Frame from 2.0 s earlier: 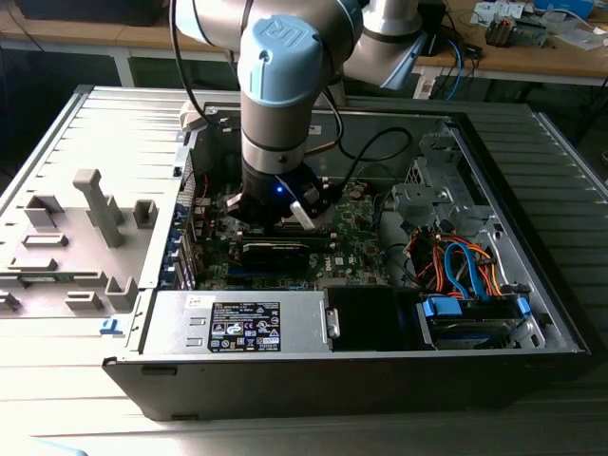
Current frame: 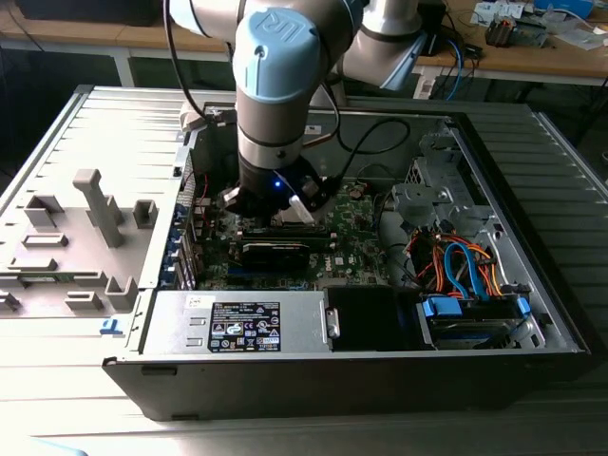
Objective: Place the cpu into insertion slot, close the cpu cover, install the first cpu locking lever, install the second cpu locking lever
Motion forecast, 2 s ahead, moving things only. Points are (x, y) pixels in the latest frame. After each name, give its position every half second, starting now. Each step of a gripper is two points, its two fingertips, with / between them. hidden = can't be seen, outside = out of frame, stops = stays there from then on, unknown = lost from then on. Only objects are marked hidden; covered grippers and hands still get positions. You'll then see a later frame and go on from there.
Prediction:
gripper: (265, 222)/(265, 222) (269, 222)/(269, 223) (274, 224)/(274, 224) (277, 222)/(277, 223) (279, 220)/(278, 220)

